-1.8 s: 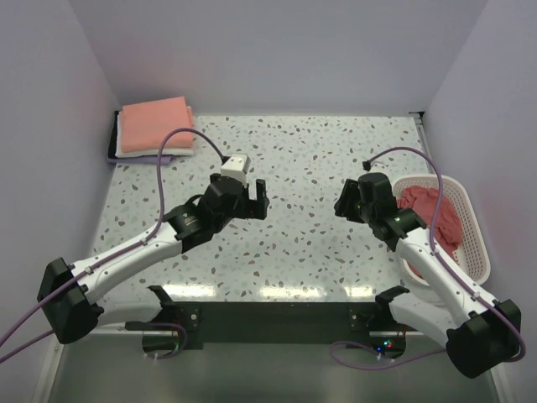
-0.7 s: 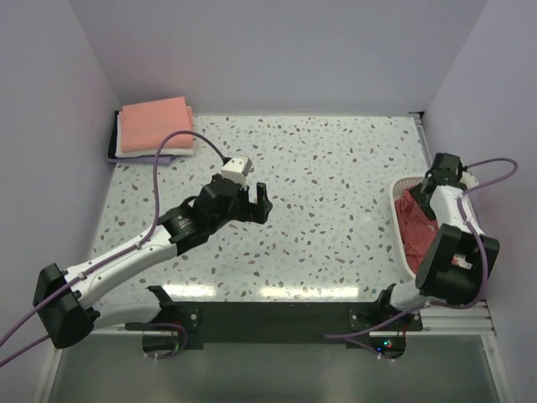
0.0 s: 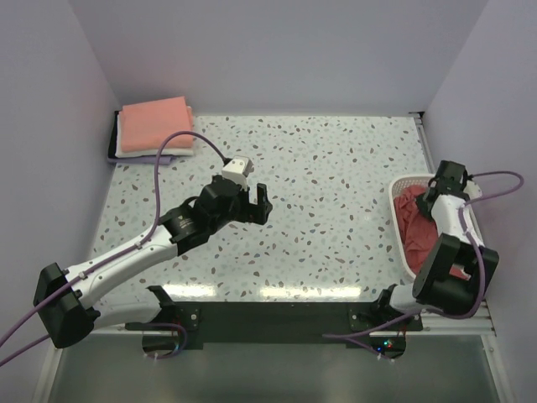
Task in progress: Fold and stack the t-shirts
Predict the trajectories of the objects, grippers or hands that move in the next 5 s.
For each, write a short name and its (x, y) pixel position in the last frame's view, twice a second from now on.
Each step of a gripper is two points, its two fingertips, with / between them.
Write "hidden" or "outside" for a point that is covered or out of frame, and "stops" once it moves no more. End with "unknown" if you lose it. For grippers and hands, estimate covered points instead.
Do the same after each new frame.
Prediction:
red t-shirt: (429, 229) (387, 150) (333, 88) (295, 193) (291, 229) (290, 231) (283, 224) (272, 214) (268, 212) stops
robot's left gripper: (243, 199)/(271, 206) (243, 197)/(271, 204) (231, 186)/(260, 191) (222, 196)/(252, 196) (228, 229)/(254, 229) (250, 262)/(273, 267) (243, 240)/(243, 240) (210, 212)/(210, 212) (216, 220)/(231, 217) (242, 262)/(256, 266) (238, 266)/(252, 270)
robot's right gripper: (421, 209)/(421, 209) (440, 132)/(440, 133) (378, 31)/(378, 31) (320, 127)/(330, 133) (332, 219)/(346, 224) (335, 222)/(350, 226) (335, 216)/(350, 220) (321, 223)/(335, 227) (311, 230)/(326, 232) stops

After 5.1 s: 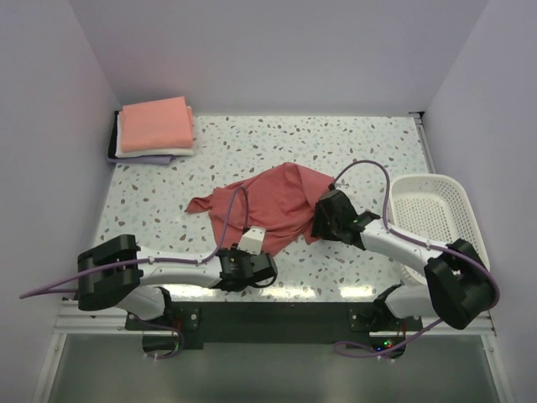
red t-shirt: (268, 212) (268, 205) (270, 202) (272, 194) (270, 170) (268, 88) (282, 144) (287, 173) stops
robot's left gripper: (238, 268)/(249, 271) (228, 245)/(228, 245) (223, 232)/(223, 232) (175, 165)/(175, 165) (167, 123)/(167, 123) (123, 8)/(123, 8) (181, 180)/(181, 179) (178, 217)/(188, 208) (179, 220)/(189, 210) (179, 221)/(189, 211) (177, 223)/(187, 214)
robot's right gripper: (313, 231)/(328, 233) (312, 225)/(328, 227) (313, 230)/(324, 231) (358, 189)/(359, 189) (369, 140)/(369, 140) (412, 27)/(412, 28) (350, 182)/(358, 188) (342, 223)/(359, 234) (334, 226)/(348, 232) (338, 225)/(344, 228) (350, 224)/(350, 224)

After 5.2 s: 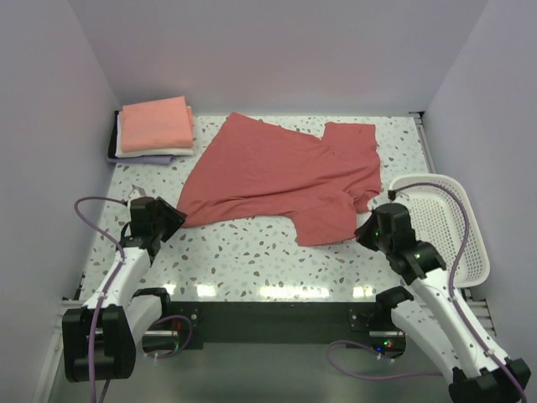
red t-shirt: (288, 176) (288, 184) (289, 189) (285, 195) (280, 204) (279, 207) (279, 207) (276, 205) (270, 200) (271, 195) (278, 193)
robot's left gripper: (175, 226)/(184, 216) (172, 236)/(180, 225) (175, 227)/(176, 226) (160, 217)/(160, 217) (158, 230)/(166, 219) (189, 154)/(203, 145) (217, 140)/(231, 137) (221, 136)/(231, 134) (197, 135)/(205, 131) (198, 134)/(208, 128) (207, 132)/(222, 123)
robot's right gripper: (356, 232)/(356, 232) (362, 245)/(362, 245) (367, 258)/(367, 258) (373, 268)/(373, 268) (362, 270)/(376, 274) (333, 205)/(349, 213) (334, 179)/(349, 189) (332, 173)/(346, 183) (327, 160)/(342, 169) (329, 144)/(343, 153) (328, 133)/(347, 143)

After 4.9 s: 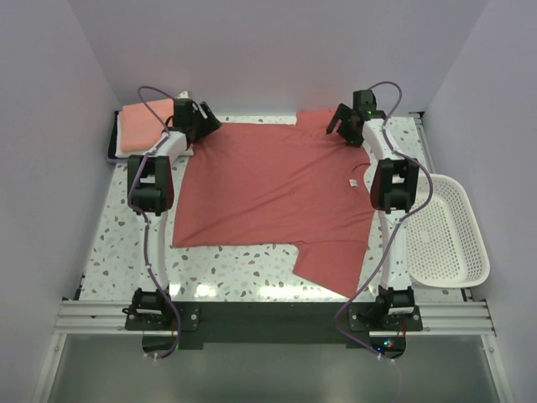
robot's left gripper: (206, 133)/(221, 124) (203, 126)/(217, 118) (176, 209)/(190, 197) (167, 241)/(177, 230) (171, 250)/(177, 242) (176, 242)/(176, 242) (178, 238)/(178, 238) (180, 237)/(180, 237) (180, 236)/(180, 236) (179, 237)/(179, 237) (179, 227)/(179, 227)
robot's right gripper: (328, 133)/(347, 143) (336, 132)/(356, 143) (345, 233)/(365, 244) (349, 242)/(369, 255) (352, 243)/(372, 257) (352, 243)/(372, 256) (359, 244)/(369, 250) (363, 242)/(365, 243) (368, 237)/(368, 237) (372, 242)/(372, 242) (375, 231)/(375, 231)

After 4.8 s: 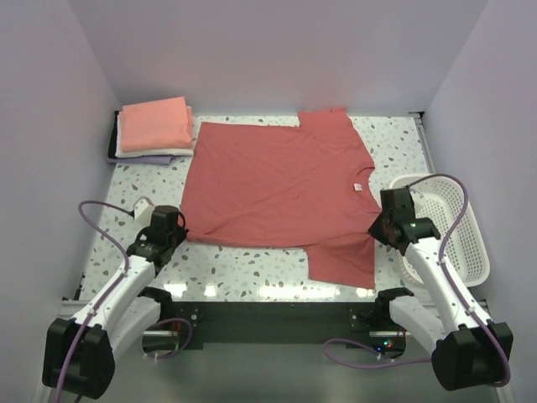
red t-shirt: (284, 192) (284, 190) (283, 176) (283, 171) (283, 168) stops
robot's left gripper: (179, 230)/(179, 230) (180, 219)/(180, 219) (194, 178)/(194, 178) (188, 175)/(188, 175) (185, 174)/(185, 174) (184, 176)/(184, 176) (184, 175)/(184, 175) (181, 173)/(192, 161) (188, 200)/(199, 188) (193, 199)/(204, 187) (194, 199)/(206, 188)
robot's right gripper: (375, 233)/(375, 233) (371, 221)/(371, 221) (358, 183)/(358, 183) (362, 178)/(362, 178) (367, 175)/(367, 175) (363, 165)/(363, 165) (361, 162)/(361, 162) (356, 158)/(367, 168) (350, 193)/(361, 201) (357, 204)/(367, 212) (361, 206)/(362, 207)

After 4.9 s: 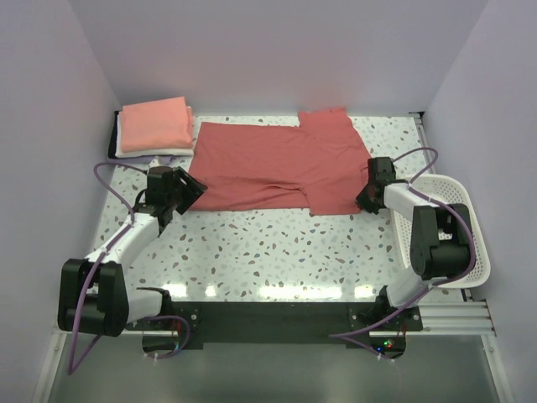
robot's left gripper: (194, 199)/(206, 188) (195, 200)/(206, 189) (195, 202)/(207, 190) (195, 202)/(207, 190) (197, 205)/(208, 193) (201, 192)/(211, 180) (202, 185)/(212, 173) (202, 185)/(212, 173) (201, 182)/(211, 170) stops
robot's right gripper: (361, 206)/(362, 207) (358, 197)/(358, 197) (354, 193)/(356, 195) (352, 202)/(353, 202) (350, 177)/(350, 177) (338, 150)/(339, 150) (333, 136)/(333, 136) (327, 132)/(335, 144) (319, 155)/(331, 167) (309, 163)/(322, 174) (305, 153)/(318, 164)

